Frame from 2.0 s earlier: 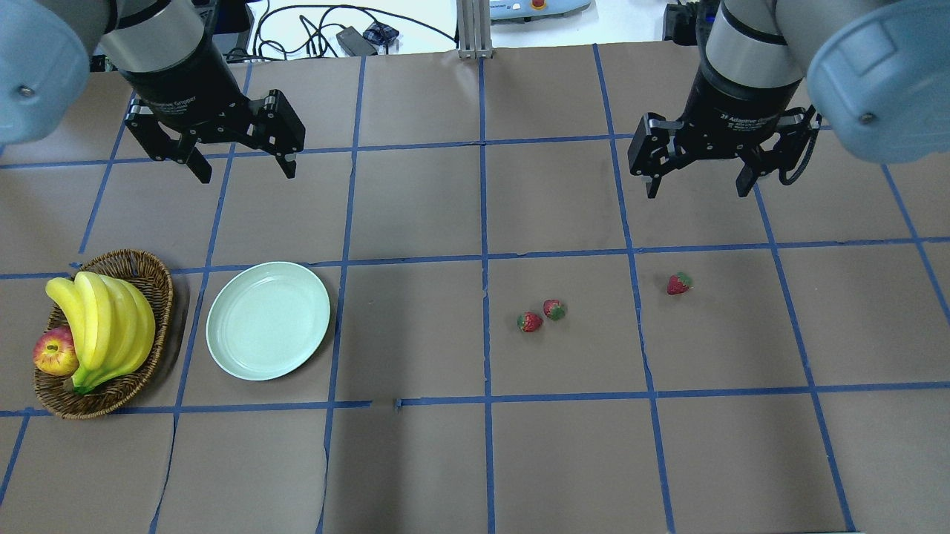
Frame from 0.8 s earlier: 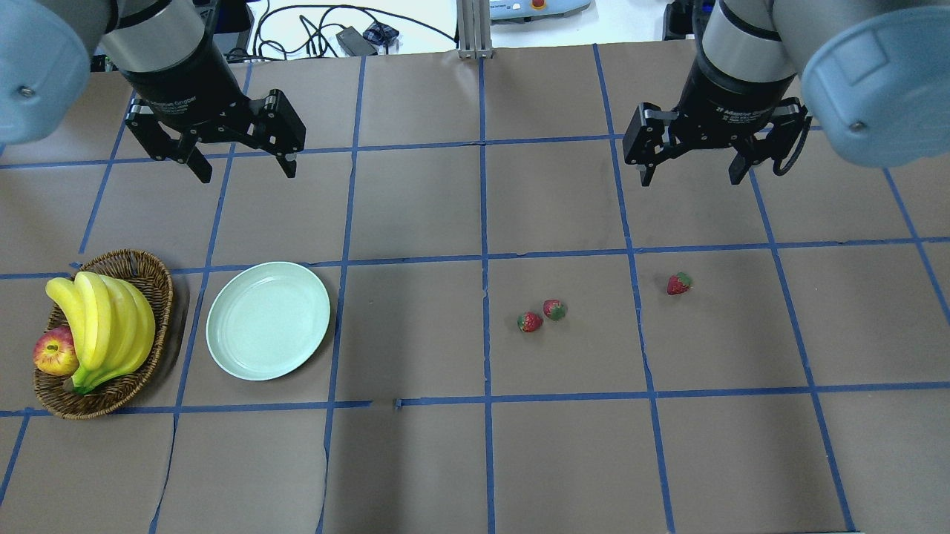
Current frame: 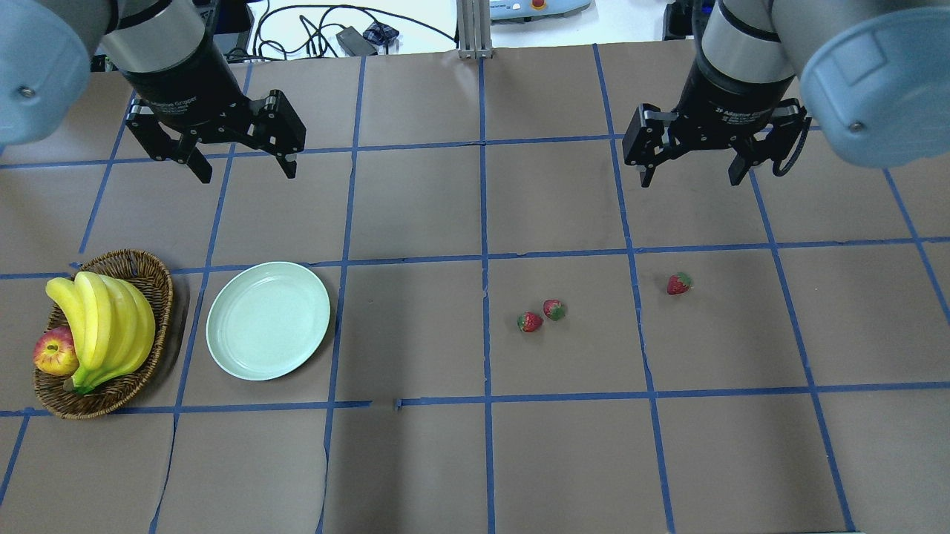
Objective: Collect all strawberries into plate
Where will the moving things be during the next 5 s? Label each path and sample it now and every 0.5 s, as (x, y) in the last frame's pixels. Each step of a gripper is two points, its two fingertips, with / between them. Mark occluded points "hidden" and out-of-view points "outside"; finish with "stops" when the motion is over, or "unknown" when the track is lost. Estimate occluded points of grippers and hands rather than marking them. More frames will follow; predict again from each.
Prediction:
red strawberry: (678, 283) (678, 283) (678, 283) (678, 283) (678, 283) (678, 283) (678, 283) (678, 283) (678, 282) (664, 256) (600, 243)
robot's right gripper: (647, 180)/(728, 179) (646, 182)/(727, 181) (635, 195)/(711, 194) (637, 215)/(705, 207) (661, 244)/(720, 235) (656, 276)/(710, 267) (658, 288)/(710, 279) (664, 289)/(702, 283) (673, 287)/(691, 284) (658, 262)/(677, 259) (593, 246)/(613, 244)

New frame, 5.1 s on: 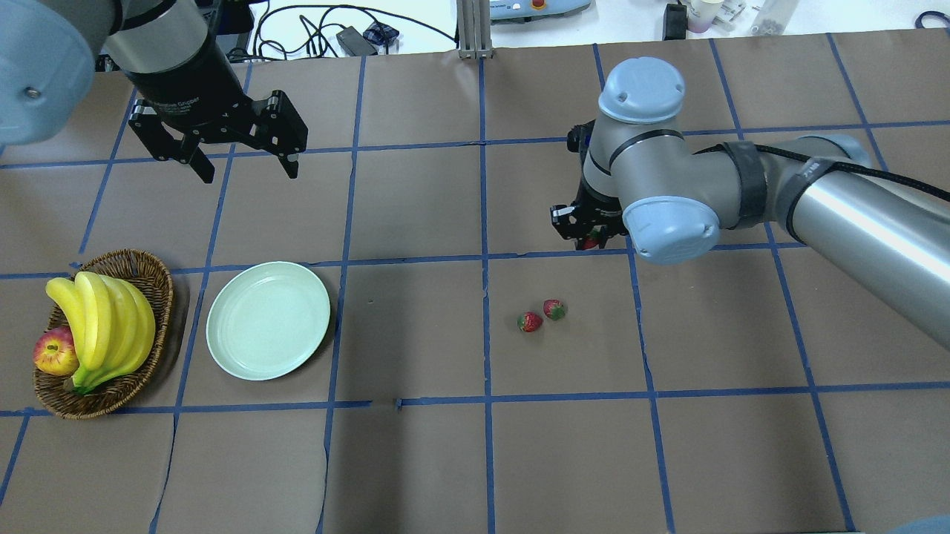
red strawberry: (589, 240) (543, 260) (497, 280) (450, 300) stops
robot's right gripper: (579, 245)/(598, 244) (484, 251)/(503, 252) (438, 285)/(457, 287) (432, 302)/(463, 303) (448, 285)/(504, 289) (533, 285)/(589, 293) (547, 289)/(598, 309) (540, 290)/(588, 314) (541, 303)/(580, 322) (546, 310)/(571, 322) (546, 298)/(565, 307)

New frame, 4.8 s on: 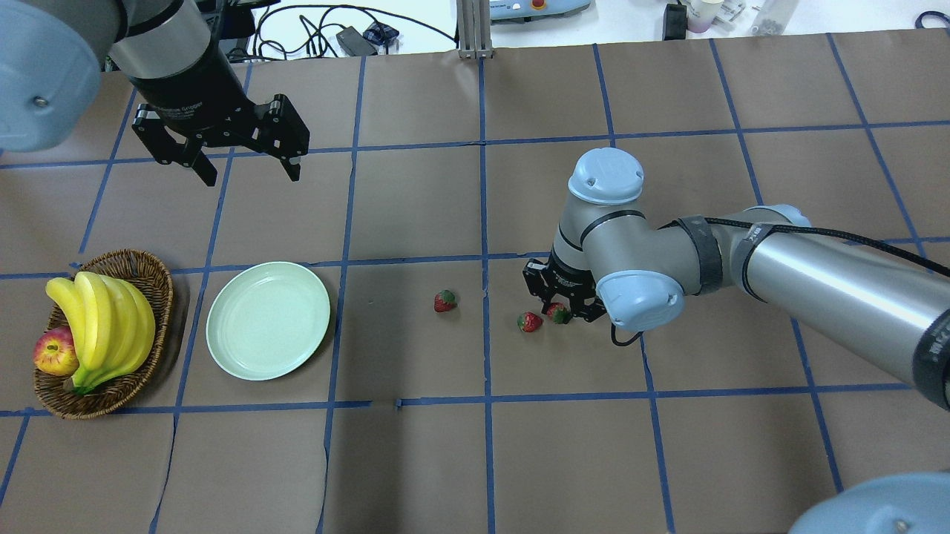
red strawberry: (558, 313) (528, 294) (471, 294) (438, 304) (414, 318) (395, 329) stops
robot's right gripper: (548, 309)/(567, 318) (531, 269)/(551, 277) (454, 286)/(475, 292) (415, 312)/(435, 317) (405, 317)/(432, 323) (409, 308)/(463, 319) (477, 296)/(532, 306) (503, 308)/(558, 316) (509, 322)/(561, 329) (510, 327)/(560, 334) (522, 330)/(546, 334)

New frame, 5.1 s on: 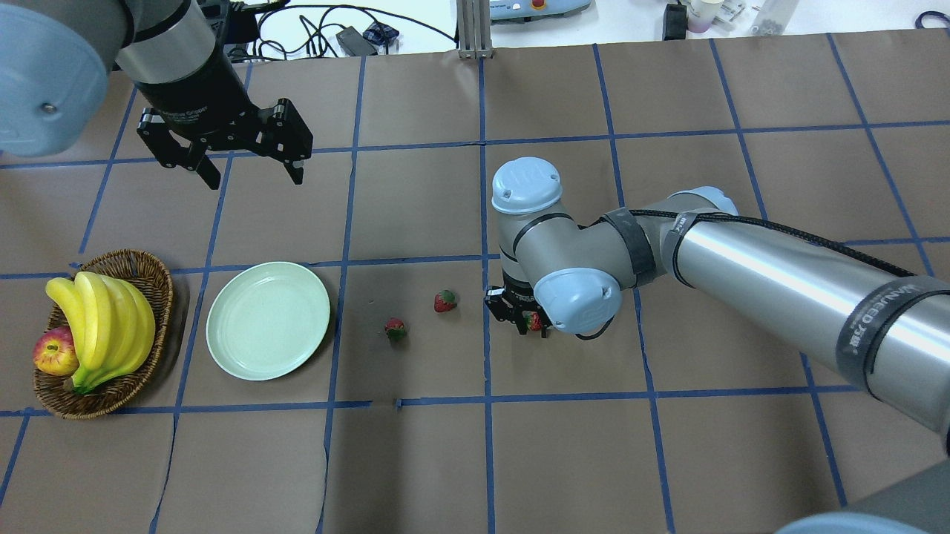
red strawberry: (534, 320) (513, 294) (445, 269) (425, 307) (429, 320) stops
robot's left gripper: (221, 184)/(297, 178) (221, 184)/(297, 178) (220, 183)/(296, 178) (220, 183)/(296, 178) (221, 184)/(297, 179) (221, 184)/(297, 179) (222, 186)/(298, 181) (238, 198)/(313, 191) (295, 228)/(364, 217) (327, 237)/(391, 226) (358, 261)/(417, 253)
robot's right gripper: (524, 330)/(544, 332) (506, 301)/(526, 304) (432, 275)/(451, 283) (408, 312)/(426, 320) (400, 312)/(438, 331) (429, 251)/(484, 272) (528, 184)/(594, 202) (635, 167)/(708, 170) (691, 189)/(773, 186) (676, 186)/(762, 184) (629, 159)/(706, 153)

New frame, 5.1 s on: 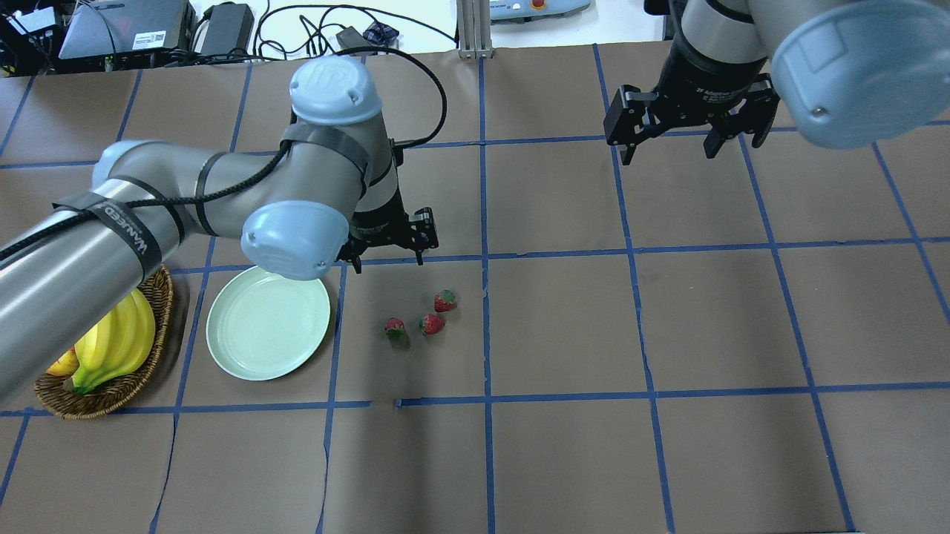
red strawberry: (395, 329) (395, 329) (395, 329) (395, 329) (395, 329) (391, 328) (384, 324) (357, 314) (273, 307) (250, 327) (234, 351)
robot's left gripper: (361, 269)/(418, 261) (360, 317)/(416, 309) (361, 326)/(415, 324) (354, 320)/(408, 321) (357, 331)/(406, 332) (360, 335)/(403, 335) (374, 333)/(393, 334) (349, 323)/(368, 325) (264, 317)/(284, 317) (248, 338)/(267, 337) (252, 316)/(306, 315)

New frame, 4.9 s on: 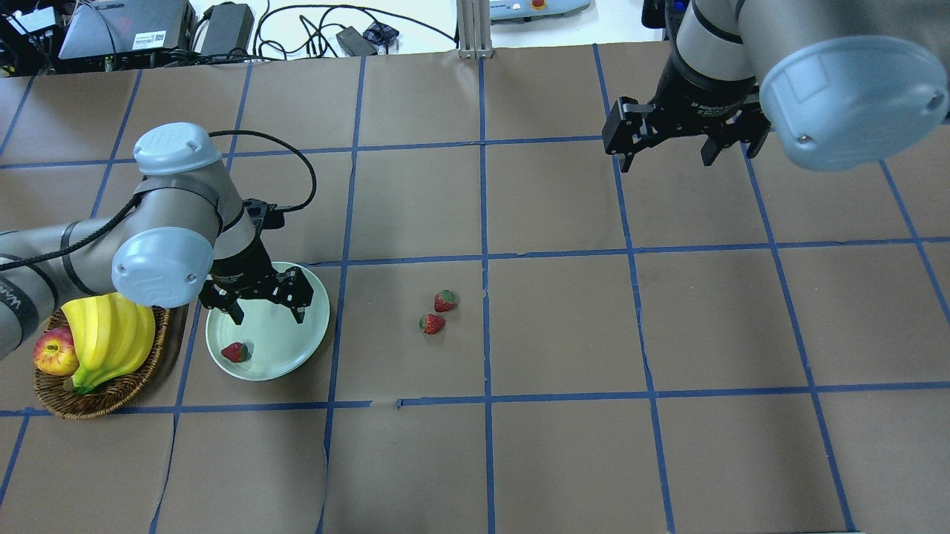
red strawberry: (445, 301) (445, 301) (445, 301) (445, 301) (444, 301) (436, 295) (402, 273) (339, 304) (276, 334) (280, 344) (292, 347)
robot's left gripper: (248, 322)/(298, 321) (330, 283)/(385, 287) (392, 273)/(445, 273) (417, 291)/(466, 290) (425, 293)/(462, 292) (436, 289)/(451, 288) (393, 263)/(410, 263) (285, 280)/(302, 282) (246, 325)/(263, 327) (245, 300)/(301, 306) (343, 285)/(399, 282)

